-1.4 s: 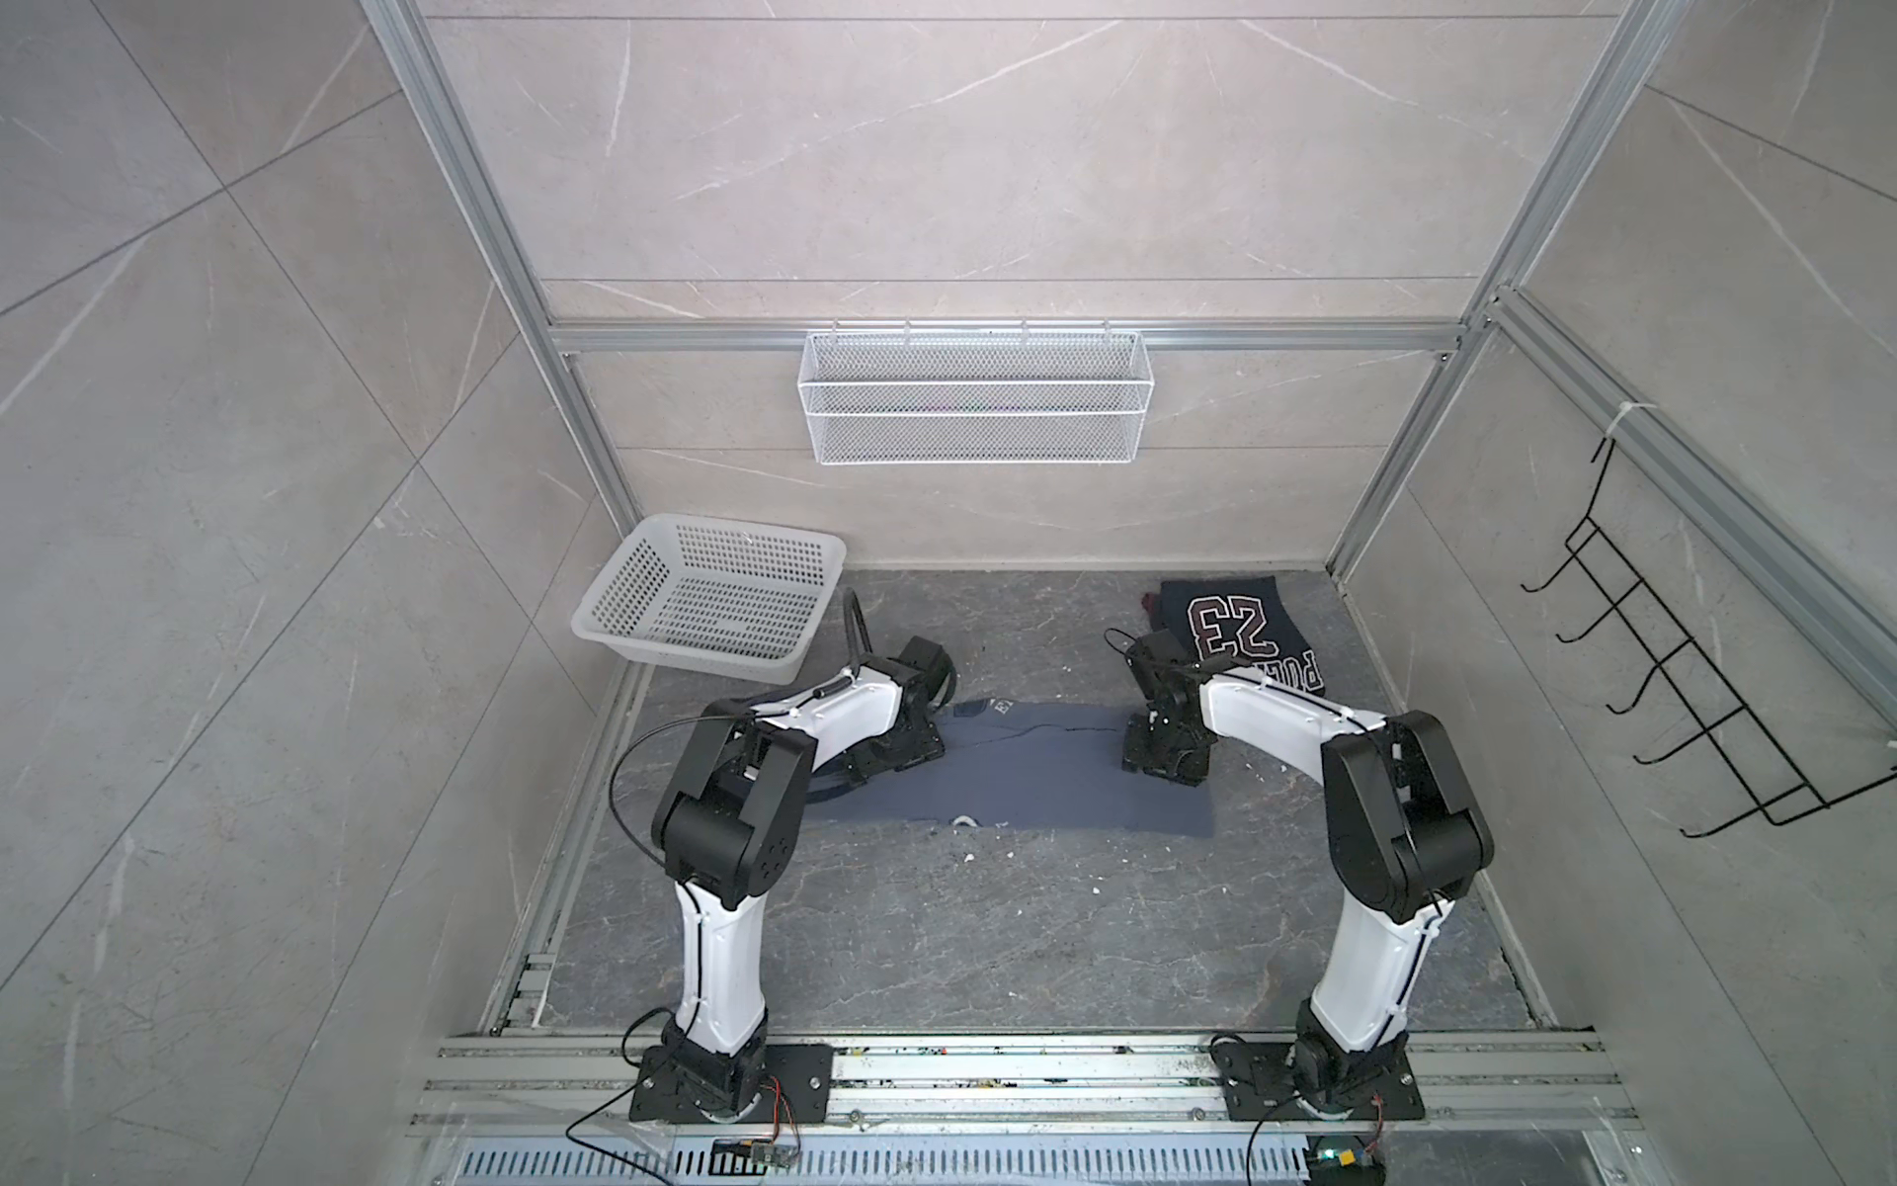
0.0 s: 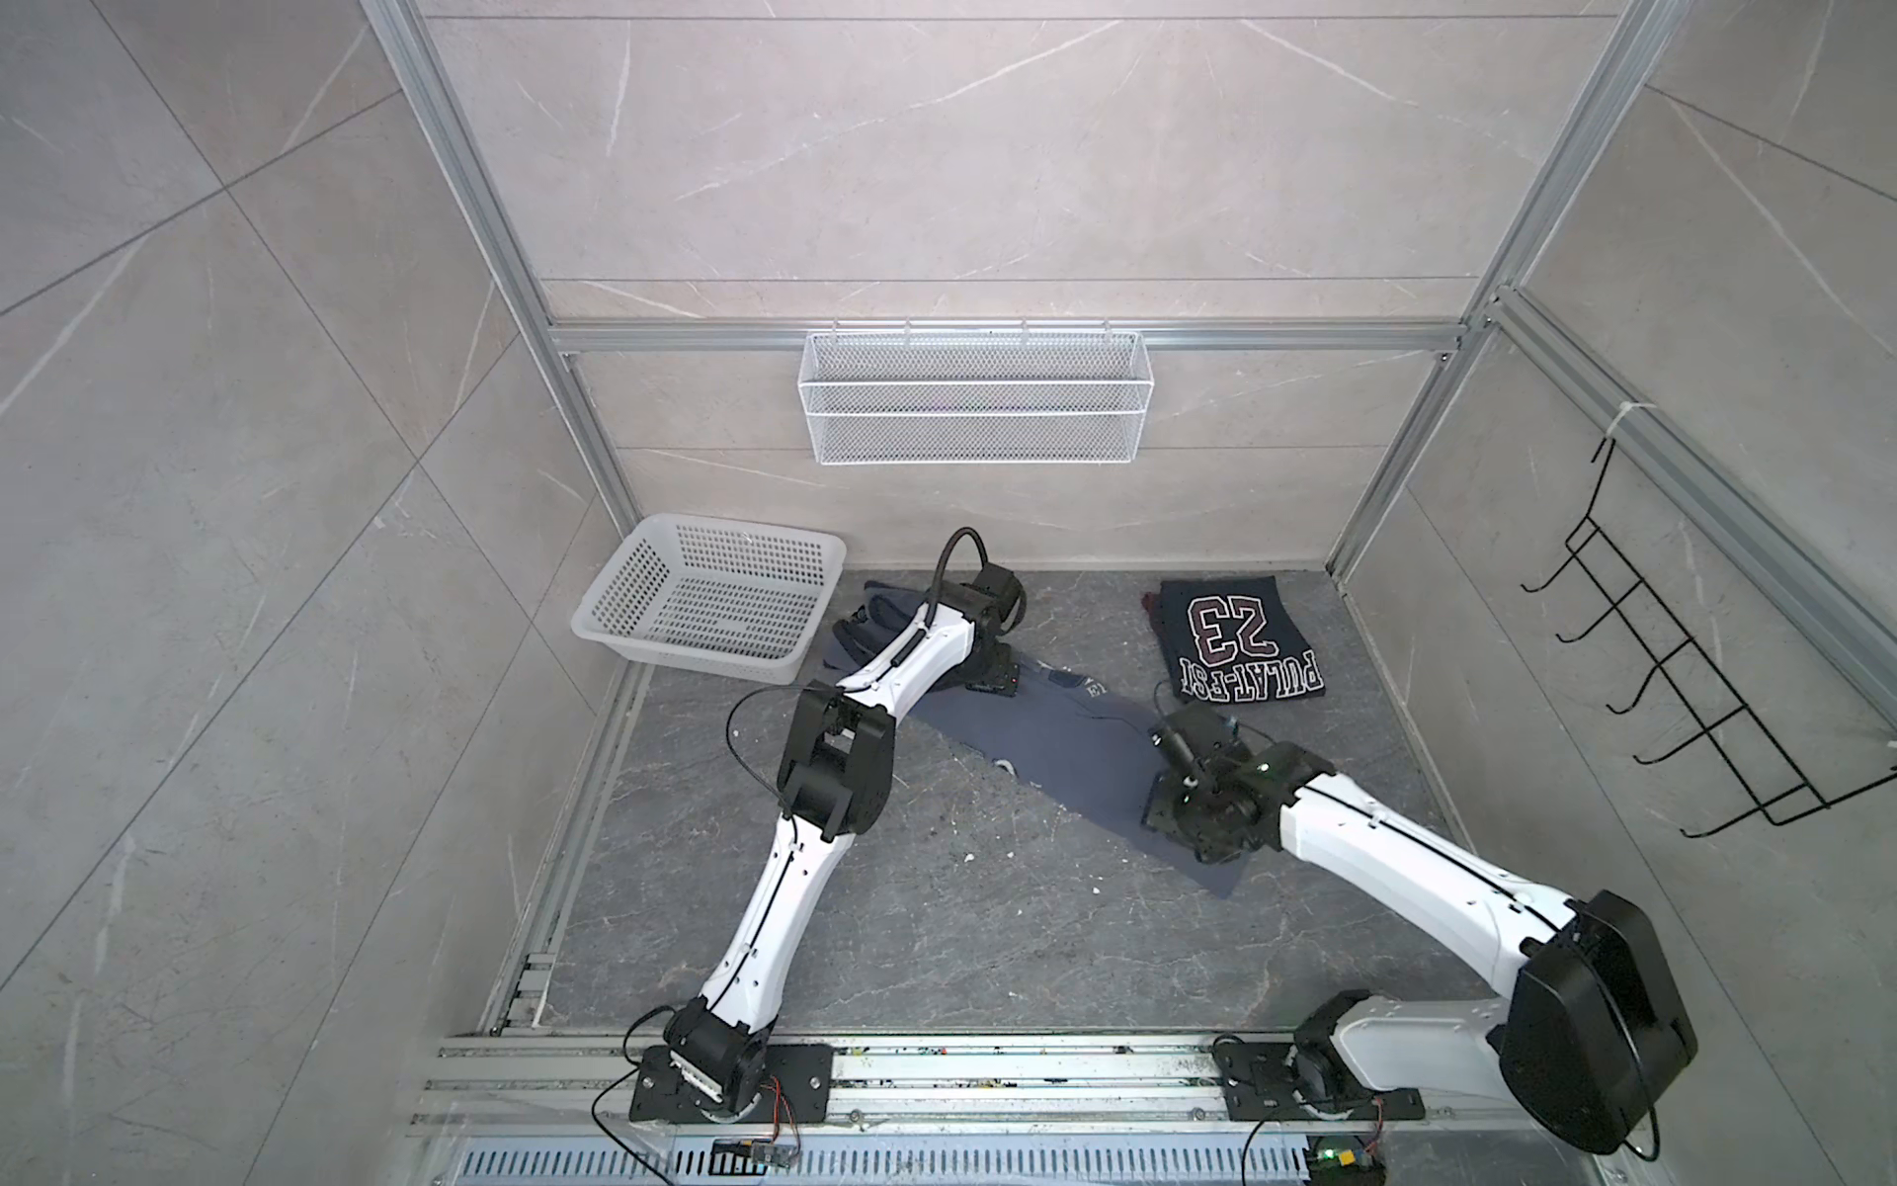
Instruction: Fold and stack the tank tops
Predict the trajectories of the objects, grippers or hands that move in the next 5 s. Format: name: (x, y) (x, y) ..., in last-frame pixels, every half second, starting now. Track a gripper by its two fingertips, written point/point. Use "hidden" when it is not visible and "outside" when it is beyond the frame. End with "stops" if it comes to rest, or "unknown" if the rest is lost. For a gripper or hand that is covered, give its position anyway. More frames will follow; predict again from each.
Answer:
blue printed tank top: (1052, 738) (1050, 752) (1048, 766) (1051, 779) (1067, 786) (1067, 786) (1067, 786) (1058, 752) (1049, 719) (1040, 685) (1034, 670)
robot's left gripper: (950, 685)/(1005, 690) (958, 678)/(1013, 667) (967, 684)/(1018, 679) (1013, 674)/(1066, 682) (996, 676)/(1061, 678) (955, 900)/(1021, 889) (998, 967)/(1050, 953) (1039, 979)/(1051, 976) (1038, 831)/(1038, 831) (1005, 664)/(1005, 664) (982, 652)/(1008, 632)
robot's right gripper: (1151, 814)/(1192, 832) (1177, 807)/(1215, 821) (1127, 852)/(1165, 866) (1010, 942)/(1050, 958) (1095, 860)/(1138, 873) (1173, 915)/(1214, 933) (1161, 943)/(1197, 960) (1161, 957)/(1165, 959) (1119, 816)/(1120, 817) (1094, 671)/(1094, 672) (1065, 638)/(1085, 648)

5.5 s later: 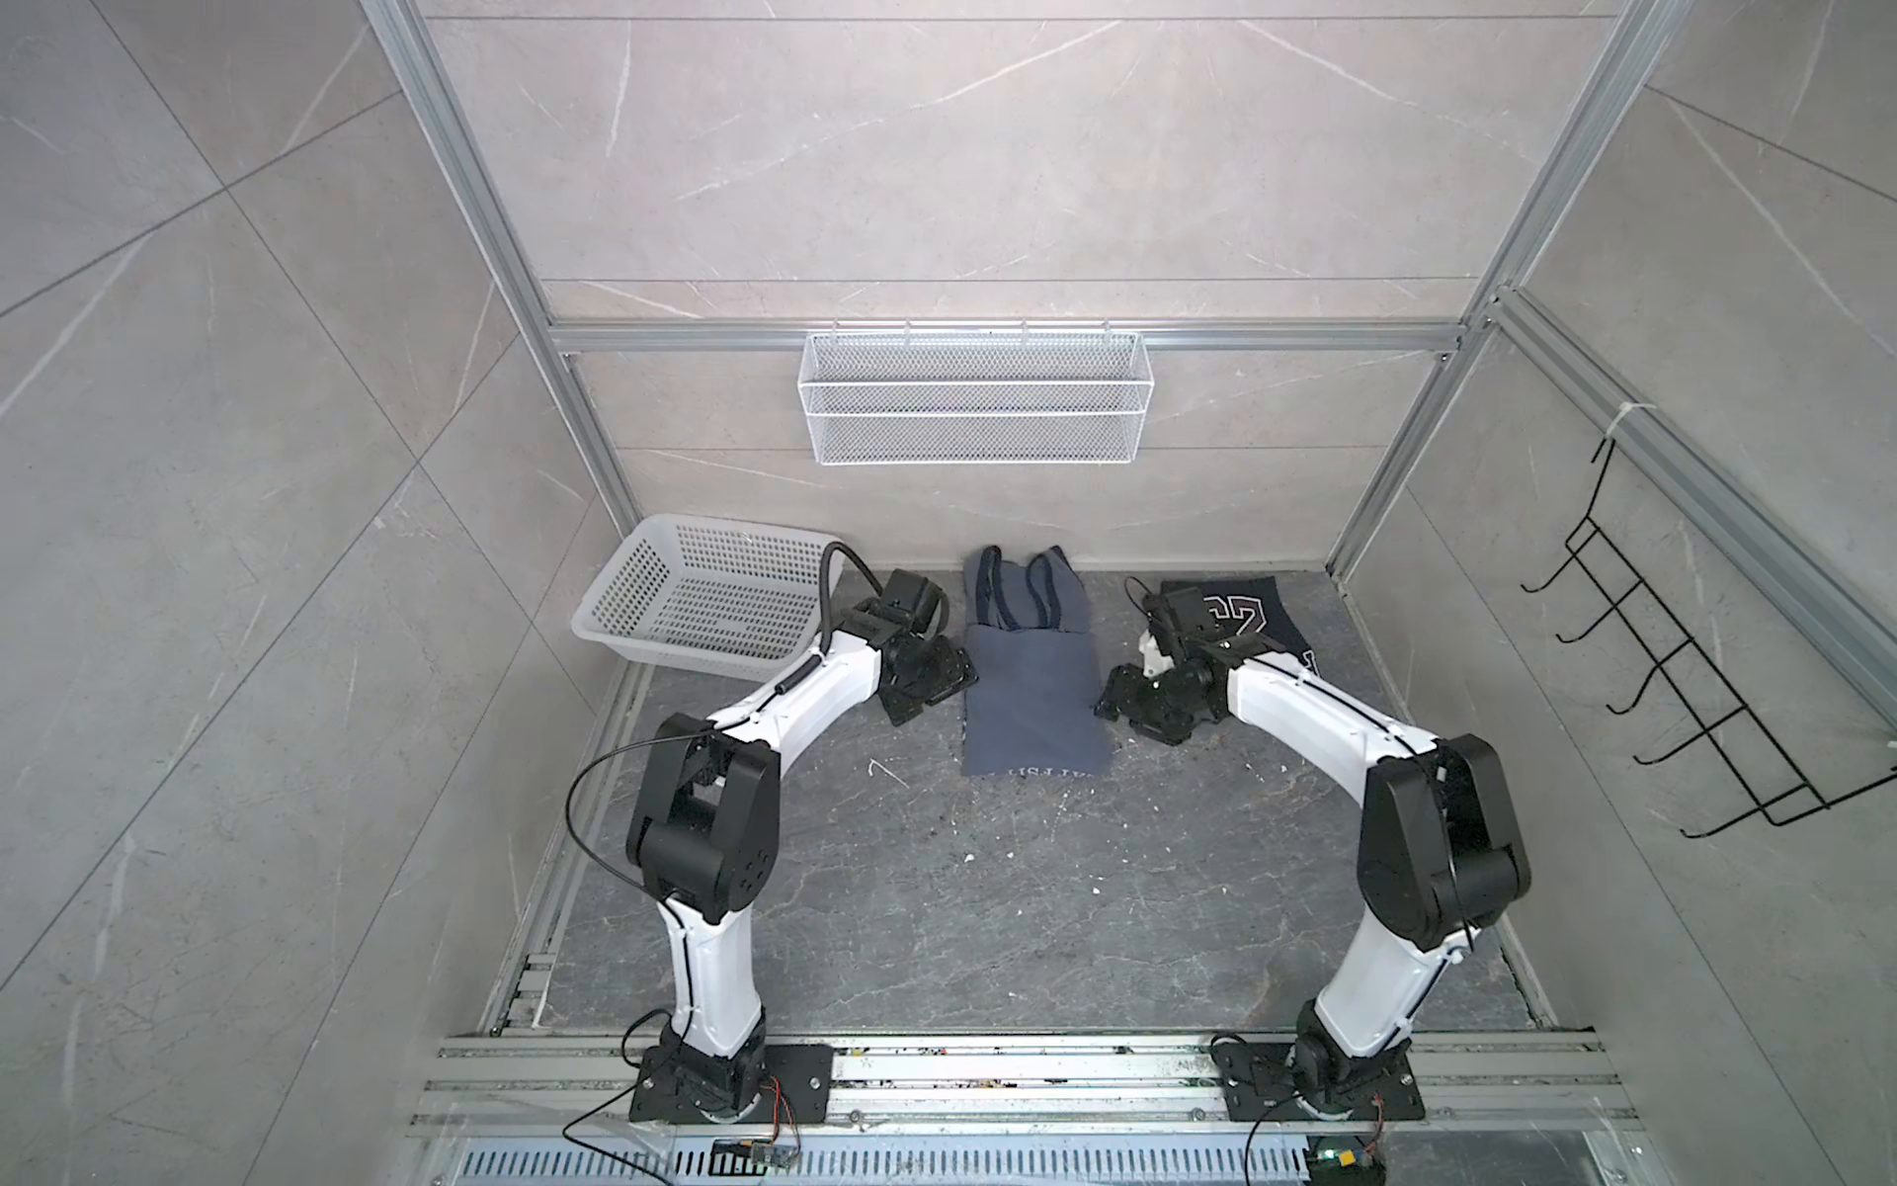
blue printed tank top: (1034, 670) (1034, 670) (1034, 673) (1034, 679) (1034, 720) (1029, 719) (1015, 712) (1014, 709) (1014, 709) (1014, 709) (1035, 702)
robot's left gripper: (932, 712)/(977, 685) (954, 783)/(996, 759) (976, 775)/(1005, 758) (1000, 783)/(1000, 783) (1006, 823)/(1006, 823) (963, 713)/(963, 713) (968, 657)/(968, 657) (961, 649)/(988, 621) (930, 692)/(977, 666) (951, 725)/(982, 708) (995, 724)/(1006, 718)
robot's right gripper: (1095, 713)/(1133, 729) (1091, 774)/(1126, 792) (1083, 760)/(1108, 775) (1098, 778)/(1099, 778) (1126, 800)/(1127, 801) (1087, 694)/(1088, 694) (1076, 656)/(1077, 656) (1058, 625)/(1092, 638) (1073, 707)/(1116, 723) (1055, 718)/(1087, 736) (1077, 711)/(1078, 711)

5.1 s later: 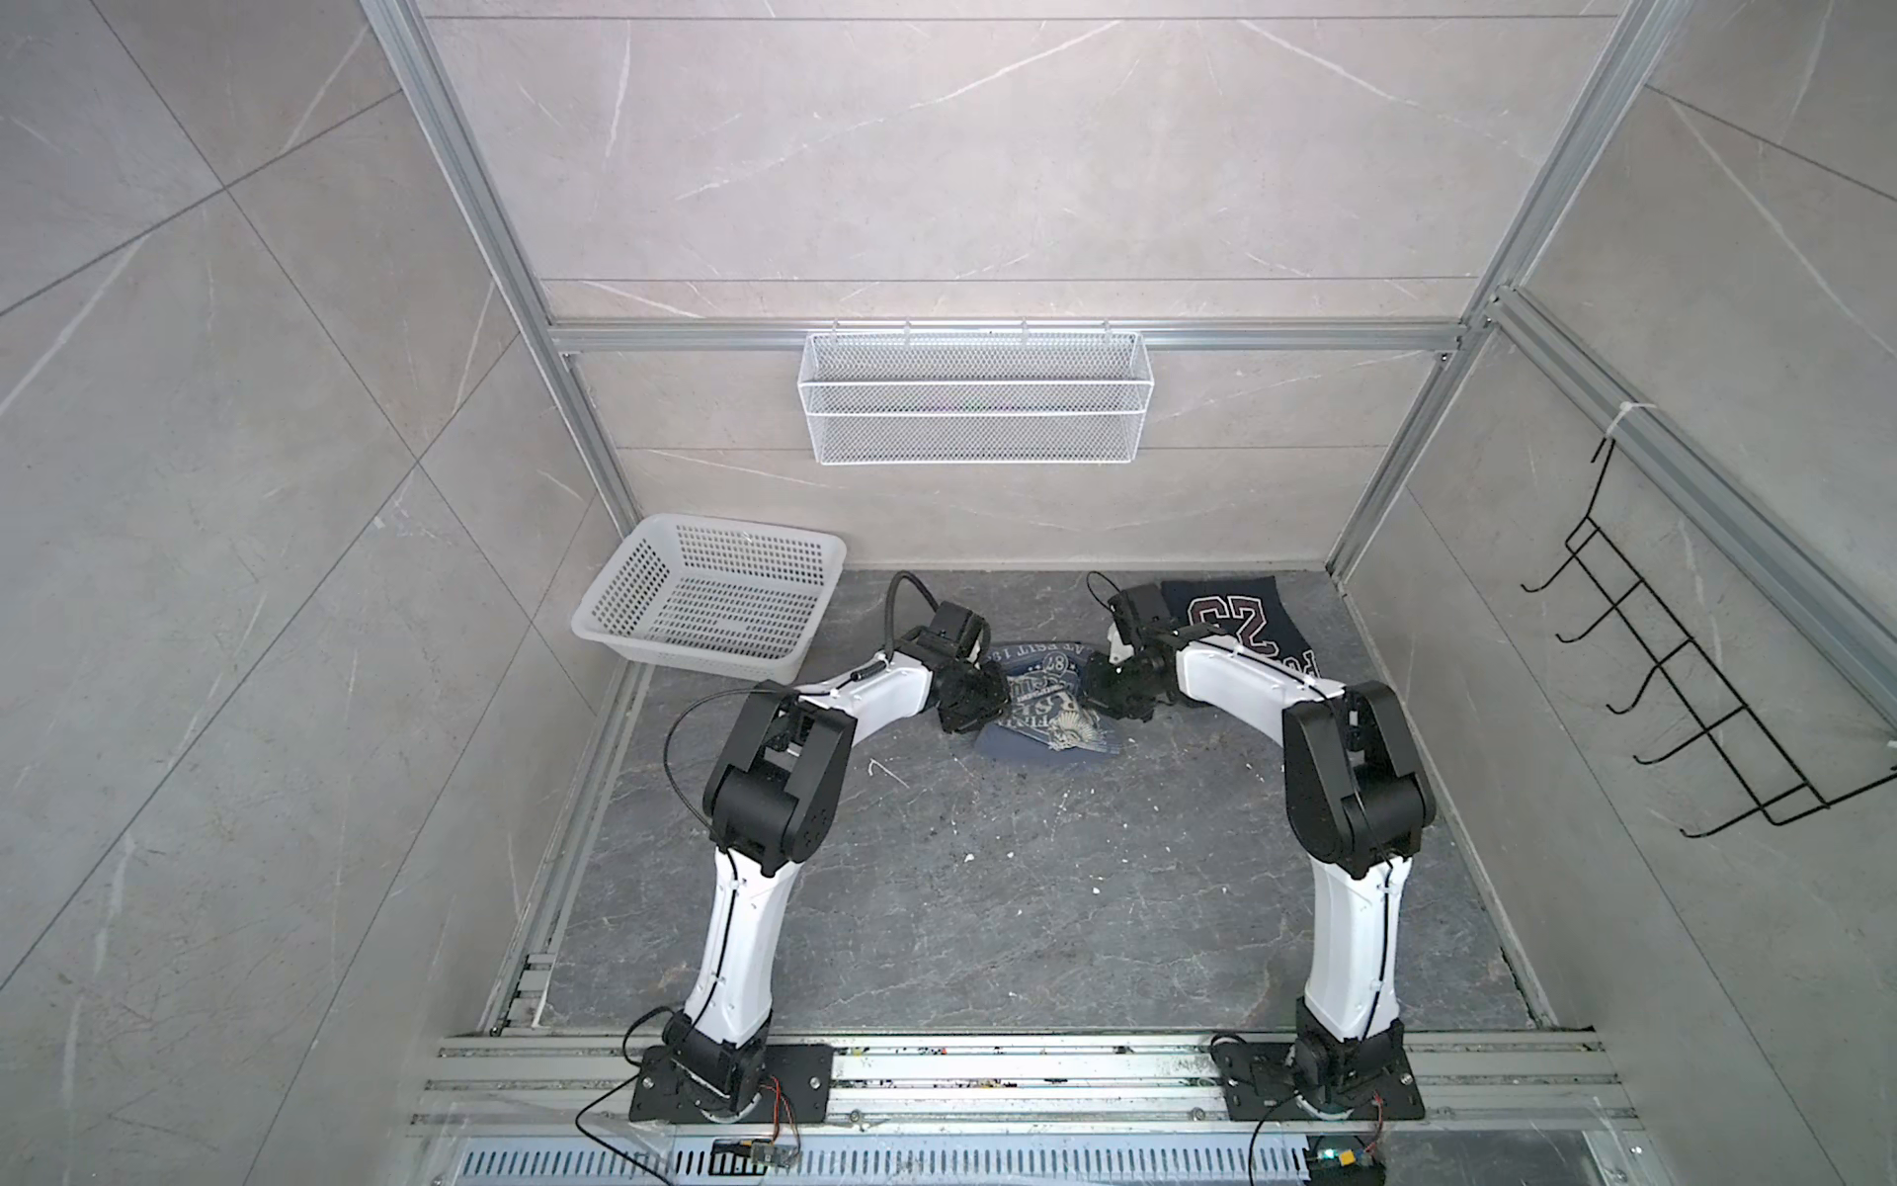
blue printed tank top: (1040, 700) (1107, 644) (1162, 616) (1191, 599) (1218, 584) (1221, 620) stops
robot's left gripper: (1009, 717)/(1015, 714) (1091, 633)/(1091, 633) (1156, 627)/(1156, 627) (1183, 600)/(1183, 600) (1198, 591)/(1198, 591) (1184, 633)/(1199, 630) (1160, 661)/(1190, 655) (1117, 662)/(1173, 657) (1009, 712)/(1071, 715) (842, 710)/(915, 706) (726, 766)/(797, 758)
robot's right gripper: (1085, 702)/(1086, 703) (1158, 622)/(1160, 623) (1204, 594)/(1206, 595) (1241, 604)/(1242, 604) (1261, 573)/(1263, 574) (1272, 612)/(1274, 613) (1266, 598)/(1307, 614) (1258, 598)/(1306, 618) (1233, 607)/(1275, 630) (1263, 604)/(1311, 632) (1205, 734)/(1275, 743)

